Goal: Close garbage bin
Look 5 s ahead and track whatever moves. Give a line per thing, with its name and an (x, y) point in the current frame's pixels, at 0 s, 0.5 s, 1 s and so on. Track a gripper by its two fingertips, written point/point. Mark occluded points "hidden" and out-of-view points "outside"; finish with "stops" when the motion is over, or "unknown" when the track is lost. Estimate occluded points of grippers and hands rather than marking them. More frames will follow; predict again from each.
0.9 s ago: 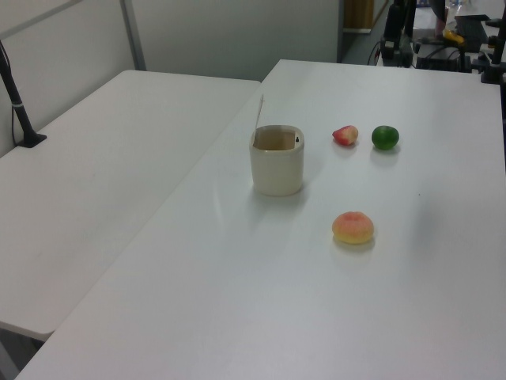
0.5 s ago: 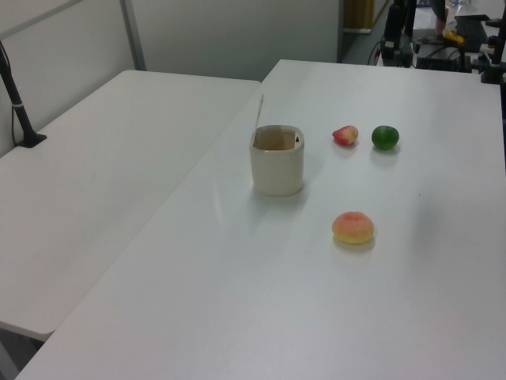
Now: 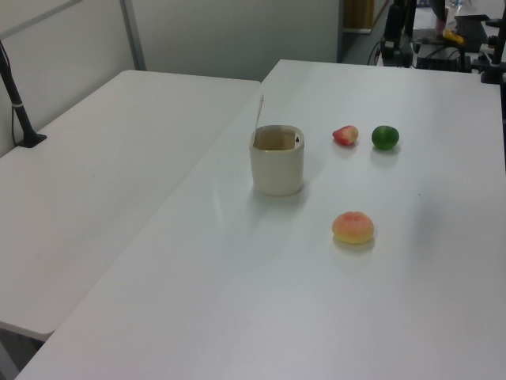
gripper: (393, 48)/(386, 59) (391, 47)/(385, 58) (389, 53)/(385, 60) (383, 56)/(382, 57) (381, 59)/(381, 59) (368, 61)/(368, 61) (341, 66)/(341, 66) (313, 61)/(313, 61) (275, 69)/(275, 69) (254, 84)/(253, 84) (249, 93)/(249, 93)

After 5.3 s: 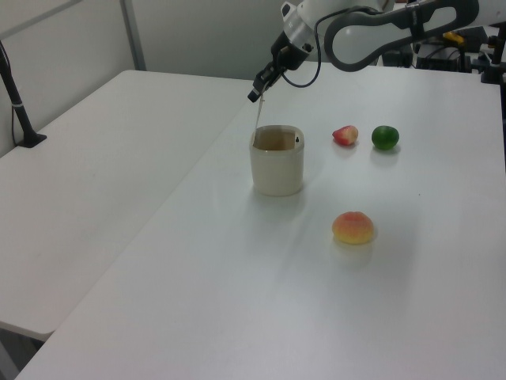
cream garbage bin lid: (258, 121) (266, 125) (271, 130) (275, 136) stops
gripper: (251, 99)/(251, 99) (270, 106)/(270, 106) (283, 121)/(282, 121) (289, 128)/(289, 128) (294, 135)/(293, 135) (294, 137)/(294, 137) (294, 137)/(294, 137) (296, 117)/(296, 117) (328, 86)/(327, 88) (381, 46)/(372, 54) (392, 39)/(384, 47)

